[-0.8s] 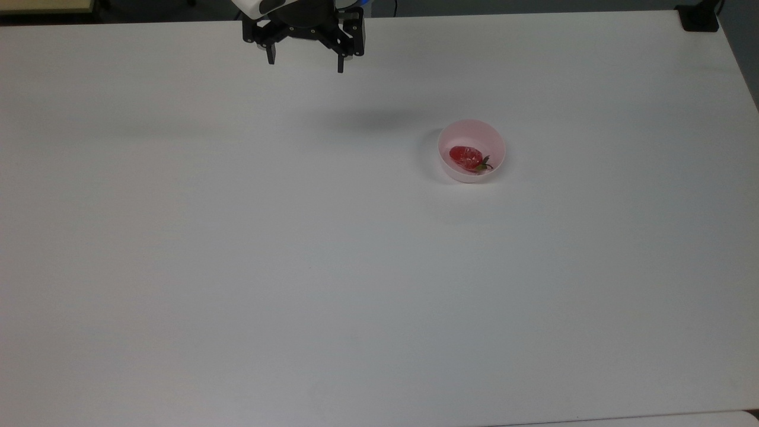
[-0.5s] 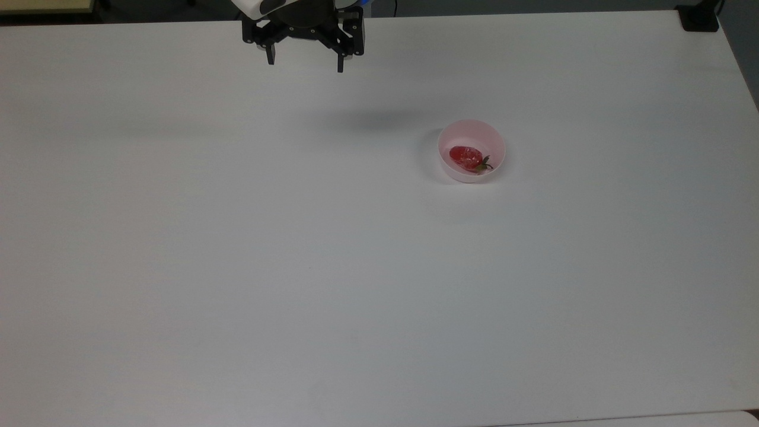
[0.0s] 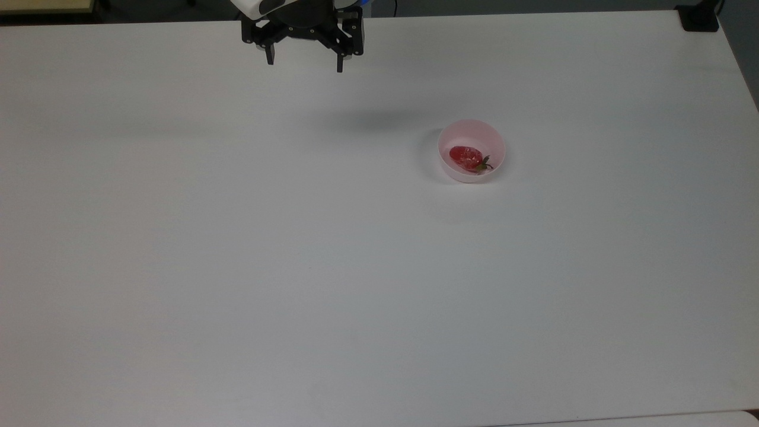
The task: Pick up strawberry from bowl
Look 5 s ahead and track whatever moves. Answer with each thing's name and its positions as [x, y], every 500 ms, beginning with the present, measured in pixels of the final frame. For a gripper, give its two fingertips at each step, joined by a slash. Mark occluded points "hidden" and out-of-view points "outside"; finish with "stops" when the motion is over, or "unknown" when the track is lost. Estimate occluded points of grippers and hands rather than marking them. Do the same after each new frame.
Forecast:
red strawberry: [470, 159] [470, 159] [470, 159] [470, 159] [470, 160] [475, 158] [482, 156] [475, 127] [356, 128] [316, 168] [304, 189]
gripper: [276, 60]/[337, 67] [337, 75]/[397, 74] [442, 135]/[488, 119] [450, 153]/[486, 126] [455, 166]/[485, 139] [463, 162]/[483, 144] [468, 161]/[481, 149] [470, 129]/[487, 117] [331, 130]/[356, 124] [278, 158]/[301, 155] [287, 187]/[317, 183]

